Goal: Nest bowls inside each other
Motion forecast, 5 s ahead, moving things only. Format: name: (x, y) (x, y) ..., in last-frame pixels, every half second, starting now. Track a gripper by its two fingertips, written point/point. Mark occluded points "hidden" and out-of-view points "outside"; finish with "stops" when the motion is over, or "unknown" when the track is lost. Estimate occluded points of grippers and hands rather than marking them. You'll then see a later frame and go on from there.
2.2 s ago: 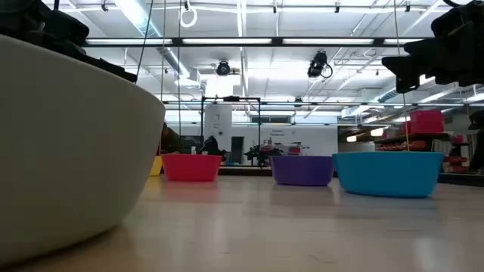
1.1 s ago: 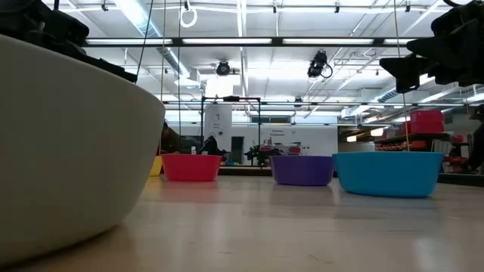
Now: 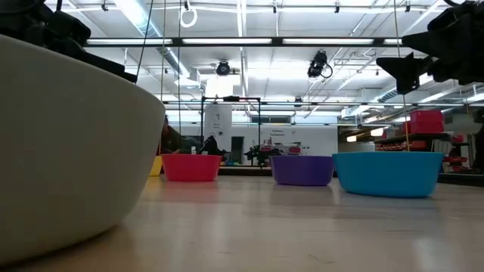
large white bowl: (64, 147) (64, 147) (64, 147) (64, 147) (64, 147) (64, 147) (64, 147) (64, 147) (64, 147) (76, 149) (95, 153)
blue bowl: (388, 174) (388, 174) (388, 174) (388, 174) (388, 174) (380, 122) (294, 56) (159, 4) (57, 64) hidden hidden
robot's left gripper: (135, 78)/(123, 69) (135, 75)/(123, 63) (135, 73)/(123, 58) (132, 80)/(117, 66) (132, 82)/(118, 68) (132, 83)/(119, 70) (132, 83)/(120, 71) (133, 86)/(122, 75) (133, 87)/(122, 77) (133, 92)/(122, 82) (137, 101)/(134, 95)
robot's right gripper: (399, 43)/(375, 63) (367, 78)/(366, 92) (364, 88)/(364, 103) (383, 122)/(377, 142) (386, 159)/(383, 174) (383, 180)/(383, 180) (272, 69)/(272, 69) (127, 33)/(127, 33) (51, 117)/(52, 117) (41, 108)/(76, 137) outside

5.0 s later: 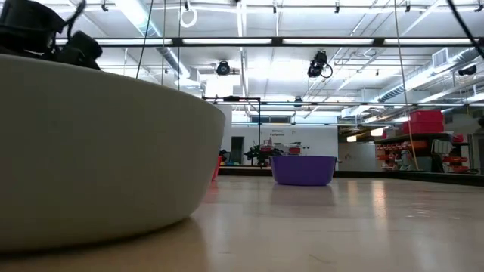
yellow bowl: hidden hidden hidden hidden hidden hidden (101, 37) (87, 57) (73, 83) (82, 98) (97, 110)
robot's left gripper: (137, 101)/(134, 95) (143, 123)/(148, 121) (145, 154)/(152, 155) (141, 162)/(142, 162) (160, 101)/(160, 101) (113, 33)/(113, 33) outside outside outside (21, 102)/(19, 101) (37, 135)/outside
robot's right gripper: outside (279, 27)/(284, 40) (319, 61)/(318, 77) (327, 56)/(324, 71) (331, 54)/(327, 68) (368, 49)/(360, 59) (391, 74)/(383, 84) (392, 81)/(384, 90) stops

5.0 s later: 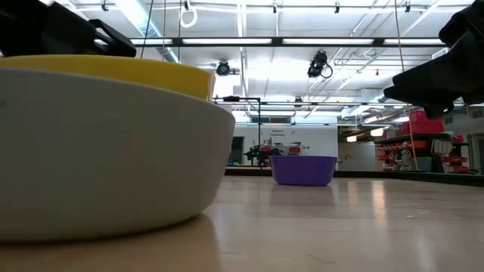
large white bowl: (102, 154) (86, 154) stops
purple bowl: (303, 170) (303, 170) (303, 170) (303, 170) (296, 163) (294, 162) (297, 166) (299, 168) (299, 168) (294, 167) (279, 162)
robot's left gripper: (37, 135)/outside (65, 70)/outside (113, 72)/(78, 66) (109, 96)/(97, 95) (105, 108)/(97, 107) (105, 108)/(96, 108) (105, 108)/(96, 108) (120, 99)/(114, 98) (124, 104)/(118, 103) stops
robot's right gripper: (392, 80)/(383, 92) (393, 87)/(384, 98) (360, 93)/(355, 105) (314, 89)/(313, 99) (300, 156)/(301, 161) (290, 153)/(293, 155) (296, 149)/(301, 148) (292, 144)/(297, 144) (297, 150)/(302, 151) (298, 167)/(303, 167) (268, 152)/(268, 152)

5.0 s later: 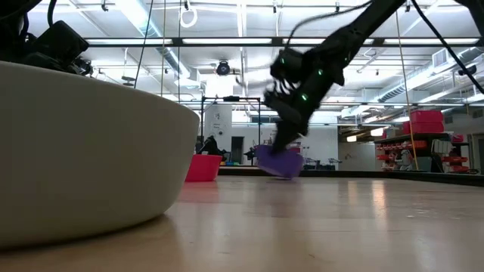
large white bowl: (82, 153) (82, 153) (82, 153) (82, 153) (88, 153) (94, 153) (94, 153) (95, 154) (100, 154) stops
purple bowl: (279, 162) (228, 60) (171, 51) (123, 50) (107, 66) (98, 84) (98, 81) (103, 87) (114, 106) (112, 108) hidden
robot's right gripper: (268, 152)/(268, 152) (222, 40)/(222, 40) (146, 2)/(146, 2) outside (65, 45)/(65, 45) (59, 23)/(83, 52) outside/(73, 19) (79, 48)/(87, 57) (101, 93)/(101, 93) (110, 97)/(125, 112) (142, 46)/(157, 62)

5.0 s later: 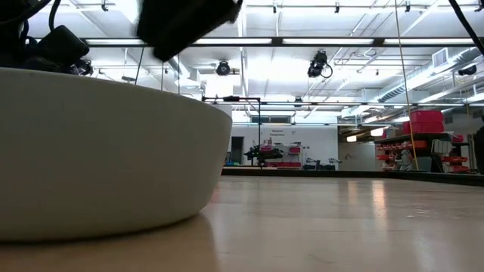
robot's left gripper: (122, 109)/(117, 108) (149, 129)/(147, 128) (177, 135)/(176, 136) (180, 133)/(179, 134) (179, 134)/(178, 135) (180, 133)/(179, 133) (181, 132)/(180, 133) (180, 137)/(180, 138) (171, 146)/(169, 146) (173, 165)/(171, 168) (187, 138)/(187, 138)
robot's right gripper: (142, 46)/(157, 62) (235, 47)/(240, 43) (304, 36)/(302, 50) (422, 1)/(394, 26) (437, 23)/(410, 40) (412, 54)/(398, 64) (381, 65)/(375, 71) (382, 72)/(373, 78) (382, 72)/(373, 78) stops

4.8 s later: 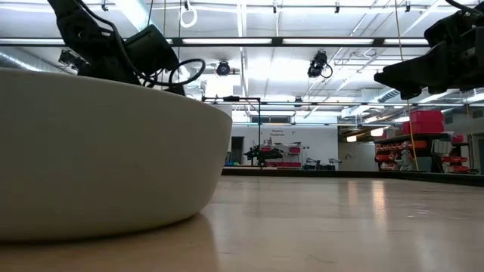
red bowl: hidden (157, 73) (131, 53) (115, 73) (98, 94) (92, 104) (94, 124) stops
robot's left gripper: (176, 161)/(176, 161) (166, 85)/(166, 85) (113, 24)/(113, 24) (63, 78)/(63, 78) (34, 86)/(19, 83) (111, 94)/(23, 77) (124, 36)/(33, 4) (109, 17)/(84, 1) (61, 75)/(10, 56) (94, 43)/(54, 23) (121, 66)/(100, 52)
robot's right gripper: (382, 72)/(373, 78) (380, 84)/(371, 89) (379, 84)/(371, 90) (379, 84)/(371, 90) (379, 84)/(371, 90) (379, 84)/(371, 90) (379, 84)/(371, 90) (379, 84)/(371, 90) (379, 84)/(371, 90) (379, 84)/(371, 90) (381, 76)/(372, 83)

